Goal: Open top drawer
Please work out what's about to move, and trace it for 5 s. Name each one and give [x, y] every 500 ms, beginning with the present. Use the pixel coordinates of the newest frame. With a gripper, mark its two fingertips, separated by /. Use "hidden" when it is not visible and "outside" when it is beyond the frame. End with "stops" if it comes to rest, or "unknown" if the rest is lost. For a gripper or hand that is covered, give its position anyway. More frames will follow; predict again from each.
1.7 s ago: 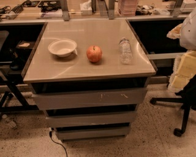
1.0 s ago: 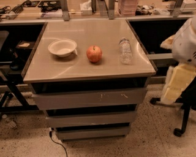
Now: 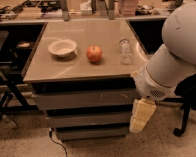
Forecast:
robot gripper with yellow fingers: [132, 75]/[134, 130] [128, 79]/[127, 130] [124, 82]/[120, 130] [120, 86]/[114, 130] [115, 86]/[109, 127] [113, 86]/[105, 124] [112, 86]/[105, 123] [112, 86]/[105, 122] [112, 86]/[106, 122] [112, 87]/[106, 122] [115, 88]/[109, 124]

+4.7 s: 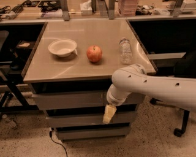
grey top drawer: [90, 91] [90, 93] [90, 95] [90, 96] [90, 96] [90, 96] [90, 97] [90, 98] [90, 102] [90, 106] [90, 105]
robot gripper with yellow fingers: [112, 87]/[106, 122] [116, 88]/[110, 125] [121, 90]/[114, 127] [122, 90]/[116, 128] [119, 89]/[113, 126] [116, 89]/[111, 126] [116, 93]/[111, 131] [115, 100]/[112, 124] [114, 109]/[113, 117] [115, 110]/[114, 122] [114, 110]/[113, 120]

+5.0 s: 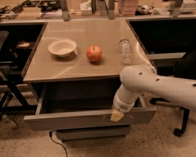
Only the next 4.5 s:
grey top drawer: [90, 105] [90, 107] [90, 109] [90, 112] [90, 114] [91, 116] [91, 118] stops
robot gripper with yellow fingers: [114, 110]/[113, 120] [115, 114]/[115, 124] [117, 117]/[116, 127] [119, 121]/[118, 131] [121, 124]/[120, 136] [122, 127]/[122, 140] [124, 129]/[123, 143] [124, 130]/[124, 144] [125, 130]/[124, 147] [125, 130]/[123, 150]

